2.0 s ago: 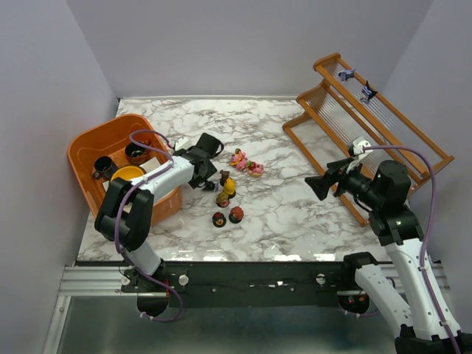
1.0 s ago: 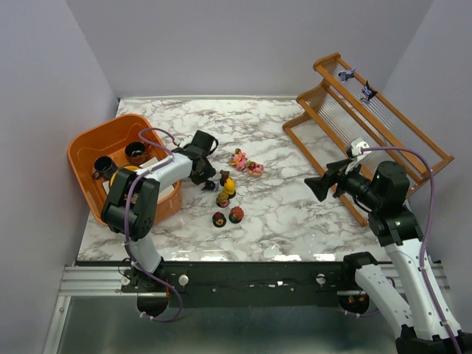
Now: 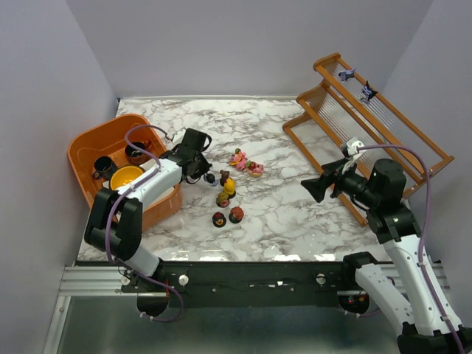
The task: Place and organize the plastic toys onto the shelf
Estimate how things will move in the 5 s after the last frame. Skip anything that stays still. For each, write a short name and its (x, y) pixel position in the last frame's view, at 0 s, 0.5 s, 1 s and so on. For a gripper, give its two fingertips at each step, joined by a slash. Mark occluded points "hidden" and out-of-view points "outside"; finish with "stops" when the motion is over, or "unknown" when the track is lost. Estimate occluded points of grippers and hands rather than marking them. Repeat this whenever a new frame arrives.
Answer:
black and purple figurine: (211, 179) (220, 173) hidden hidden hidden hidden hidden (254, 165) (313, 138) (367, 119) (391, 111)
robot's left gripper: (205, 170)/(205, 170) (212, 159)/(212, 159) (224, 168)/(224, 168) (227, 173)/(227, 173) (228, 172)/(228, 172) (226, 173)/(226, 173) (212, 172)/(227, 165) (190, 161)/(215, 155) (189, 148)/(214, 151) (202, 140)/(226, 147) (205, 142)/(229, 151)
robot's right gripper: (302, 180)/(321, 166) (278, 188)/(292, 171) (246, 189)/(258, 172) (229, 185)/(241, 170) (227, 184)/(237, 173) (230, 179)/(232, 177) (233, 175)/(233, 175) (251, 161)/(251, 161) (316, 131)/(316, 131) (379, 112)/(379, 112) (400, 107)/(400, 107)

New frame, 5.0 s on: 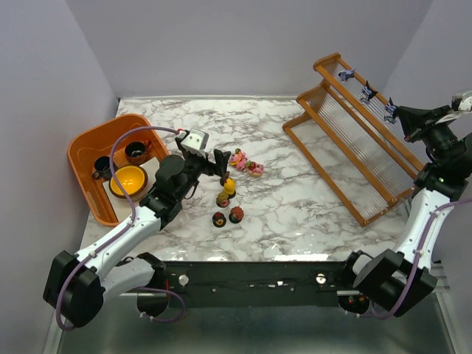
robot's left gripper: (205, 141)/(229, 151) (201, 140)/(226, 149) (201, 140)/(225, 149) (200, 140)/(225, 149) (200, 140)/(225, 149) (200, 139)/(225, 148) (201, 139)/(225, 148) (202, 144)/(227, 152) (195, 161)/(220, 164) (196, 176)/(221, 179) (203, 175)/(227, 177)
robot's right gripper: (400, 107)/(400, 107) (404, 107)/(404, 107) (403, 110)/(403, 110) (401, 109)/(402, 109) (398, 114)/(400, 113) (397, 116)/(402, 114) (395, 117)/(415, 110) (373, 116)/(405, 110) (337, 137)/(361, 131) (294, 181)/(313, 175) (270, 201)/(288, 193)

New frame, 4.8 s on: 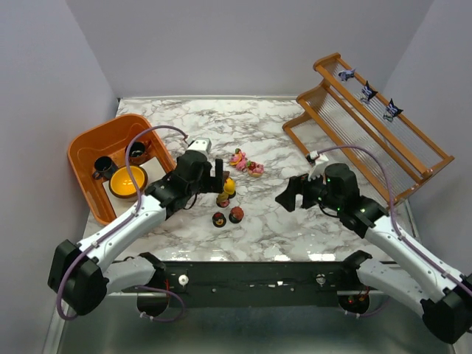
strawberry cake toy: (255, 170) (255, 170) (255, 170) (255, 170) (255, 170) hidden (266, 174) hidden hidden hidden hidden
robot's left gripper: (199, 178)/(223, 180) (206, 171)/(231, 172) (206, 167)/(230, 171) (196, 161)/(221, 164) stops
robot's right gripper: (277, 197)/(295, 190) (264, 194)/(282, 184) (248, 172)/(266, 165) (247, 154)/(263, 154) (241, 160)/(255, 159) (257, 171)/(270, 167) (261, 171)/(273, 166) (260, 171)/(270, 166) (261, 172)/(270, 168) (263, 172)/(270, 168) (264, 170)/(271, 166)

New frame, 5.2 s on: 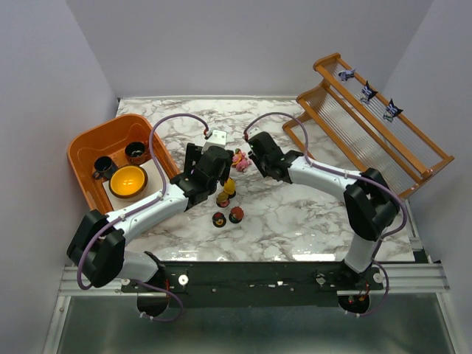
robot's right gripper: (265, 167)/(271, 162) (270, 137)/(276, 131) (298, 113)/(305, 108) (310, 105)/(317, 100) (313, 108)/(320, 102) (317, 106)/(324, 101) (317, 107)/(324, 102) (318, 107)/(325, 101) (319, 107)/(327, 100) (318, 109)/(328, 101) (309, 109)/(323, 96)

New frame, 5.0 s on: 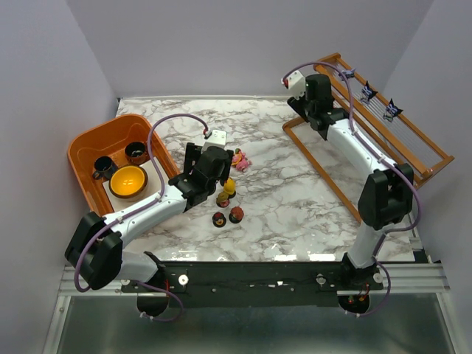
pink bear toy: (243, 164) (243, 164) (243, 164) (243, 164) (243, 164) (248, 171) (255, 179) (255, 172) (256, 167) (255, 168) (252, 169)
robot's left gripper: (195, 159)/(220, 163) (196, 159)/(221, 164) (196, 159)/(222, 164) (197, 159)/(222, 163) (198, 159)/(223, 164) (198, 159)/(223, 164) (203, 162)/(228, 167) (219, 167)/(243, 171) (236, 162)/(258, 163) (240, 164)/(259, 164) (248, 165)/(255, 165)
robot's right gripper: (308, 108)/(321, 96) (266, 124)/(278, 110) (247, 153)/(258, 144) (243, 159)/(250, 157) (242, 159)/(247, 158) (249, 166)/(250, 166) (260, 177)/(260, 177) (262, 169)/(262, 169) stops

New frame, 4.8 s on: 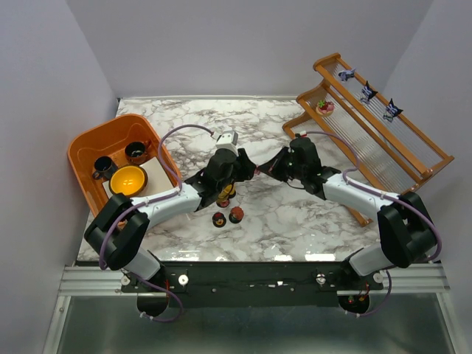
pink bear toy: (254, 170) (250, 169) (246, 167) (250, 171) (250, 173) (251, 174) (270, 163) hidden hidden hidden hidden
robot's left gripper: (245, 165)/(255, 165) (243, 165)/(250, 164) (240, 161)/(247, 161) (246, 165)/(252, 165) (246, 165)/(252, 165) (245, 166)/(252, 165) (227, 154)/(246, 156) (198, 161)/(222, 164) (193, 158)/(218, 162) stops
robot's right gripper: (260, 168)/(260, 168) (257, 166)/(264, 170) (254, 171)/(261, 165) (255, 172)/(258, 167) (255, 171)/(256, 169) (256, 170)/(256, 170) (274, 165)/(274, 165) (319, 137)/(319, 137) (343, 128)/(343, 128) (347, 128)/(347, 128) (346, 130)/(346, 130)

